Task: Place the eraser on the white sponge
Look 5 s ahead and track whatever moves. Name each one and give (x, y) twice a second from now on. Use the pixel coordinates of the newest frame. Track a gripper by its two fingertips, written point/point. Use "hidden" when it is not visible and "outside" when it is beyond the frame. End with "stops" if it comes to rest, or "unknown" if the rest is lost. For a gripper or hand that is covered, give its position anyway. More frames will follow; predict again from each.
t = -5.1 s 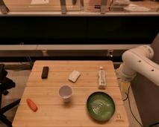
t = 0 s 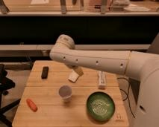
robot's right gripper: (80, 75)/(69, 62) (76, 74)/(64, 62) (73, 74)/(60, 62) (70, 73)/(57, 63) (67, 73)/(54, 63) (64, 72)/(51, 64) (61, 72)/(48, 64) (58, 72)/(45, 65) (57, 73)/(43, 66) (55, 73)/(41, 68) (54, 74)/(41, 68)

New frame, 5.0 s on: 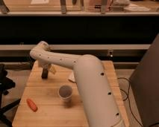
robot's right gripper: (54, 74)/(41, 68) (53, 75)/(40, 69) (53, 75)/(39, 70) (52, 76)/(38, 71) (51, 76)/(38, 71) stops

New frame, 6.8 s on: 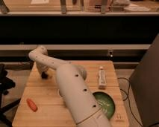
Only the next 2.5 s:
robot's right gripper: (49, 77)/(42, 75) (46, 75)/(45, 75) (47, 75)/(46, 75) (48, 74)/(47, 74) stops

